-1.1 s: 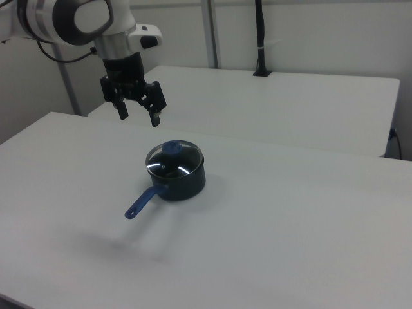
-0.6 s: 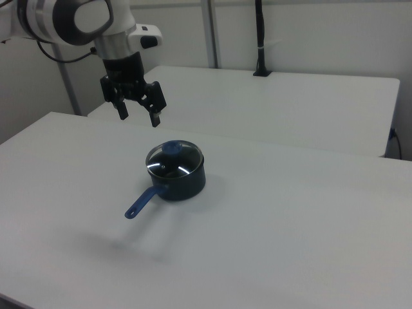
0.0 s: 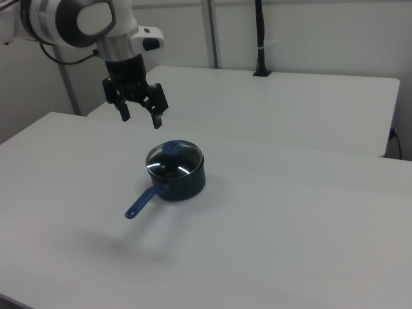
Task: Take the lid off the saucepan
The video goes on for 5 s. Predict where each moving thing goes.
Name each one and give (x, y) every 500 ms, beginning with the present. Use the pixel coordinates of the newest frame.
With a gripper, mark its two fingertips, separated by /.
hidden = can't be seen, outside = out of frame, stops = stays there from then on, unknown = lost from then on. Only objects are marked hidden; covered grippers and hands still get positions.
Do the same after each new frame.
glass lid with blue knob: (174, 158) (174, 158) (173, 157) (172, 155) (173, 153) (175, 153) (176, 154) (175, 153) (172, 152) (161, 151) (134, 156)
gripper: (159, 127)/(129, 120) (170, 135)/(146, 126) (177, 148)/(161, 134) (175, 154)/(160, 139) (174, 153)/(166, 145) (173, 151)/(169, 148) (172, 150)/(170, 149) (172, 150)/(171, 148) (170, 147)/(168, 146) (162, 147)/(160, 146) (126, 147)/(124, 146)

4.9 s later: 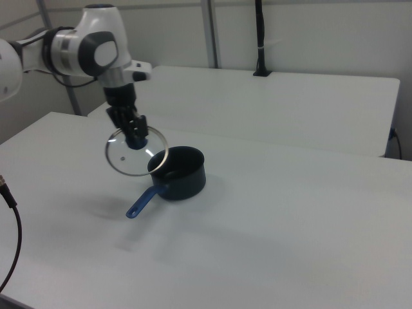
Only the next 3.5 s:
glass lid with blue knob: (136, 150) (123, 179) (109, 208) (103, 224) (106, 225) (109, 226) stops
gripper: (134, 144)/(132, 143) (93, 164)/(90, 163) (89, 196)/(86, 196) (105, 223)/(103, 223) (110, 220)/(102, 221) (88, 194)/(70, 195) (77, 144)/(61, 142) (118, 128)/(98, 121)

